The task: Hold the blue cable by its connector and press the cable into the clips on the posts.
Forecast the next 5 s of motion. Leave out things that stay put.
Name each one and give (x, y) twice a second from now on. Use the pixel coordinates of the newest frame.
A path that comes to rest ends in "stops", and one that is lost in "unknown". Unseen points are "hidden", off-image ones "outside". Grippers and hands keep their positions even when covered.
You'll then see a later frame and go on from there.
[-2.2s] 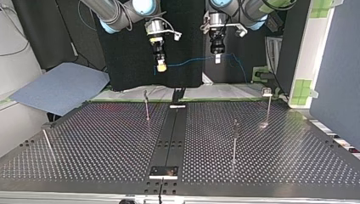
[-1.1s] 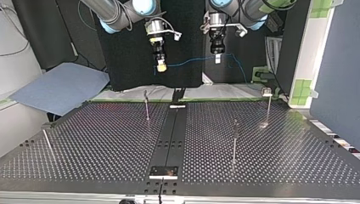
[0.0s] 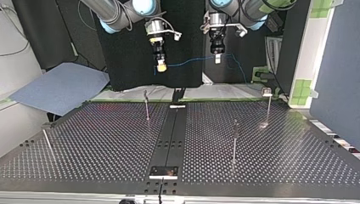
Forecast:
robot's left gripper: (218, 62) (218, 62) (218, 62) (218, 62) (218, 62) (218, 62) (217, 62) (217, 62) (223, 60) (223, 56) (224, 56)
robot's right gripper: (162, 67) (162, 67) (162, 67) (162, 67) (162, 67) (162, 67) (162, 67) (162, 67) (161, 65) (159, 58) (159, 62)

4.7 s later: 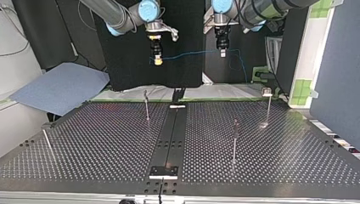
blue cable: (209, 52) (208, 52) (205, 61) (210, 72) (214, 85) (219, 95) (224, 100) (225, 102) (228, 105) (231, 111) (231, 116)
robot's left gripper: (223, 56) (225, 57) (228, 66) (236, 78) (239, 92) (244, 107) (257, 110) (260, 106) (264, 111) (265, 120) (264, 126)
robot's right gripper: (158, 59) (159, 64) (160, 78) (161, 91) (169, 93) (177, 97) (179, 100) (181, 105) (184, 112) (185, 115) (179, 121)

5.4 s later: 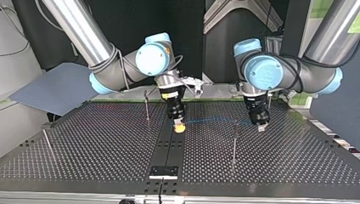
blue cable: (230, 119) (230, 122) (230, 125) (230, 126) (230, 127) (231, 127) (231, 124) (228, 124) (226, 126) stops
robot's left gripper: (262, 130) (259, 139) (260, 148) (261, 150) (260, 146) (263, 142) (257, 128) (250, 118) (244, 117) (243, 118) (236, 119)
robot's right gripper: (180, 124) (175, 128) (176, 134) (176, 140) (178, 140) (178, 139) stops

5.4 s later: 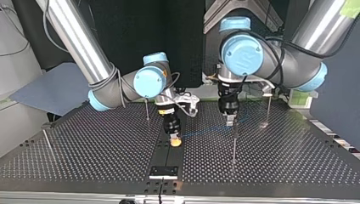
robot's left gripper: (228, 120) (224, 126) (220, 129) (218, 138) stops
robot's right gripper: (177, 138) (174, 139) (173, 140) (171, 141) (170, 141) (170, 141) (168, 142) stops

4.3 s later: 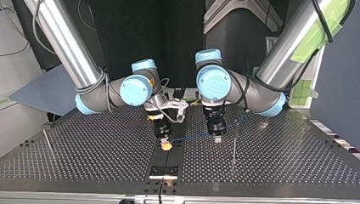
blue cable: (219, 130) (218, 130) (218, 129) (218, 128) (217, 127) (216, 123) (215, 117) (214, 115) (213, 113) (211, 111) (210, 109)
robot's left gripper: (219, 141) (221, 140) (220, 139) (217, 139) (211, 137) (202, 127) (200, 118) (198, 109) (192, 104) (185, 98) (179, 91)
robot's right gripper: (168, 142) (167, 142) (167, 142) (167, 142) (164, 136) (158, 123) (152, 114) (151, 105) (150, 97) (146, 87) (140, 79)

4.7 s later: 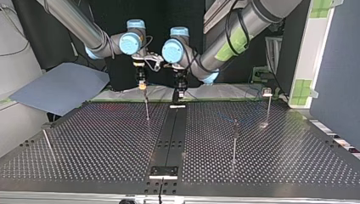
blue cable: (210, 110) (209, 108) (208, 105) (207, 104) (205, 103) (205, 105) (205, 107) (204, 111) (203, 114) (204, 107) (202, 109)
robot's left gripper: (182, 96) (177, 91) (173, 92) (172, 92) (171, 90) (167, 95) (164, 93) (162, 92) (159, 91) (160, 93) (158, 97)
robot's right gripper: (144, 84) (138, 76) (135, 78) (128, 82) (122, 86) (122, 88) (125, 89) (124, 92) (123, 93) (118, 94) (116, 95)

